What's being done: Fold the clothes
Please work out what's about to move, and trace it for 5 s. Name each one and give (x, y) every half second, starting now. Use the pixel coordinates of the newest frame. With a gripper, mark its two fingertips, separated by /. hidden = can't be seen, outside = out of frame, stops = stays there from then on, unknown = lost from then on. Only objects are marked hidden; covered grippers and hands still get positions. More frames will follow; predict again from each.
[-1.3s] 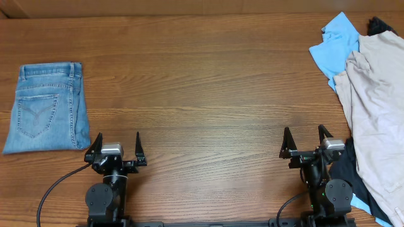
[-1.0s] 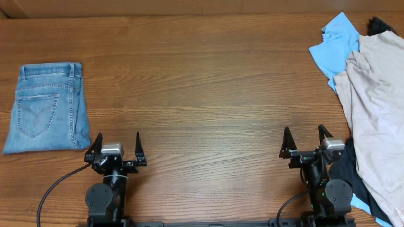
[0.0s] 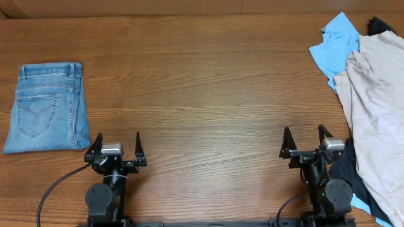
beige shorts: (377, 112) (377, 112) (377, 112) (377, 112) (377, 112) (377, 112) (377, 112) (377, 112) (377, 112) (378, 109) (356, 102)
robot's left gripper: (104, 134)/(138, 133) (104, 134)/(139, 133) (105, 135)/(138, 133) (93, 119)/(131, 115) (106, 116)/(139, 112) (110, 115)/(142, 110) (110, 111)/(142, 107) (110, 110)/(142, 106) (112, 109)/(144, 105) (113, 107)/(144, 103) (113, 104)/(144, 101)
robot's right gripper: (287, 128)/(319, 126) (287, 128)/(319, 126) (290, 129)/(323, 129) (317, 105)/(355, 115) (322, 77)/(353, 87) (319, 76)/(342, 84) (327, 81)/(349, 90) (329, 82)/(346, 89) (339, 87)/(347, 91) (353, 76)/(353, 76) (270, 45)/(270, 45)

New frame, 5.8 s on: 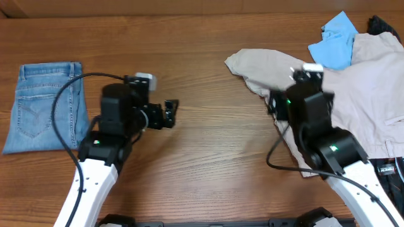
beige shorts: (341, 101) (341, 101) (341, 101) (340, 102) (295, 95) (294, 96) (294, 96) (278, 96) (253, 96) (229, 96) (222, 96)
light blue shirt: (342, 59) (342, 59) (342, 59) (342, 59) (336, 64) (336, 64) (336, 64) (332, 68) (326, 74) (320, 81) (318, 83)
robot's left gripper: (150, 99)/(180, 103) (155, 102)/(184, 104) (153, 103)/(182, 105) (150, 103)/(179, 104) (136, 101)/(167, 99) (151, 108)/(180, 108) (189, 113)/(210, 126) (201, 123)/(201, 123) (110, 81)/(135, 78) (177, 121)/(203, 129) (203, 146)/(224, 170)
robot's right gripper: (278, 95)/(315, 97) (280, 136)/(310, 151) (285, 147)/(308, 159) (293, 156)/(293, 157) (208, 119)/(218, 117) (240, 101)/(263, 102) (275, 103)/(298, 108) (276, 104)/(299, 109) (279, 103)/(302, 109) (304, 99)/(328, 113) (328, 101)/(350, 119)

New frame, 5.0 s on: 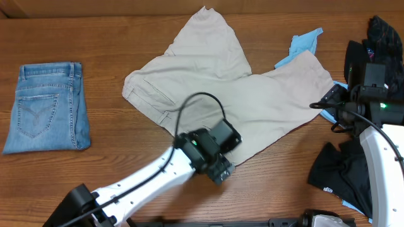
beige shorts: (222, 96) (222, 96) (222, 96) (222, 96) (223, 100) (226, 127) (215, 138) (183, 124) (170, 118) stops
robot's left gripper: (203, 146)/(224, 170) (197, 166)/(212, 186) (205, 154)/(223, 179) (205, 156)/(220, 178) (209, 163)/(210, 163) (204, 153)/(205, 153) (176, 118)/(177, 119) (117, 58)/(118, 58) stops
robot's right gripper: (328, 101)/(350, 119) (328, 102)/(350, 119) (328, 102)/(350, 119) (328, 102)/(350, 119) (328, 102)/(350, 119) (329, 102)/(352, 119) (329, 101)/(352, 118) (297, 107)/(322, 114) (224, 124)/(244, 117) (196, 159)/(212, 148) (201, 153)/(201, 153)

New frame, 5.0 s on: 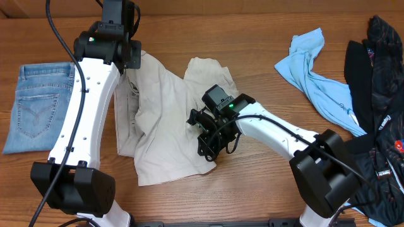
beige shorts: (170, 118) (168, 99) (164, 95) (163, 93) (162, 92) (180, 73) (190, 105) (194, 126) (186, 76) (182, 78) (178, 81)
robot's left gripper: (120, 56)/(120, 56) (99, 58)/(100, 58) (98, 59)/(99, 59) (99, 60)/(100, 60) (100, 59)/(101, 59) (94, 41)/(95, 41) (55, 99)/(57, 99) (59, 81)/(61, 81) (106, 24)/(107, 24) (83, 64)/(118, 63) (84, 84)/(118, 80)
robot's right gripper: (200, 154)/(201, 154) (258, 16)/(274, 16) (236, 79)/(249, 77) (213, 84)/(225, 73) (230, 76)/(230, 76) (295, 34)/(295, 34) (380, 72)/(381, 71) (371, 58)/(372, 58) (281, 13)/(292, 12) (273, 49)/(293, 47) (233, 89)/(251, 83)

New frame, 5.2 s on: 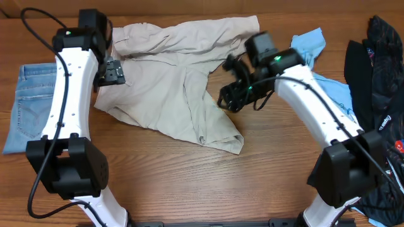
beige shorts: (176, 82) (176, 82) (176, 82) (178, 82) (183, 79) (186, 77) (186, 77) (186, 77) (187, 78) (193, 90) (198, 110)
robot's left gripper: (80, 88)/(114, 82) (79, 89)/(113, 82) (80, 89)/(114, 82) (80, 89)/(114, 82) (81, 88)/(115, 81) (94, 97)/(125, 90) (110, 105)/(138, 100) (109, 108)/(137, 104) (109, 115)/(137, 111) (122, 140)/(137, 136) (134, 155)/(135, 154)
robot's right gripper: (219, 107)/(235, 99) (190, 137)/(203, 126) (195, 131)/(205, 127) (206, 128)/(207, 128) (293, 64)/(312, 67) (265, 97)/(282, 99) (249, 117)/(264, 119) (247, 122)/(261, 124) (249, 124)/(255, 125) (279, 142)/(279, 142) (291, 156)/(291, 156)

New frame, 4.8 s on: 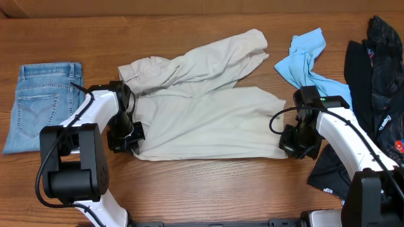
beige shorts: (201, 106) (193, 116) (193, 116) (192, 115) (191, 110) (191, 110) (191, 108) stops
robot's left gripper: (135, 154)/(136, 153) (112, 145)/(121, 142) (118, 94)/(139, 88) (135, 78)/(159, 77) (132, 29)/(143, 28) (135, 48)/(152, 47) (135, 61)/(152, 55) (137, 70)/(156, 65) stops
robot's right gripper: (290, 156)/(290, 156) (299, 136)/(309, 142) (286, 99)/(294, 101) (265, 69)/(281, 69) (263, 74)/(277, 74) (261, 73)/(279, 72) (261, 64)/(282, 62) (262, 60)/(266, 60) (272, 47)/(299, 47) (258, 77)/(275, 78) (264, 76)/(266, 77)

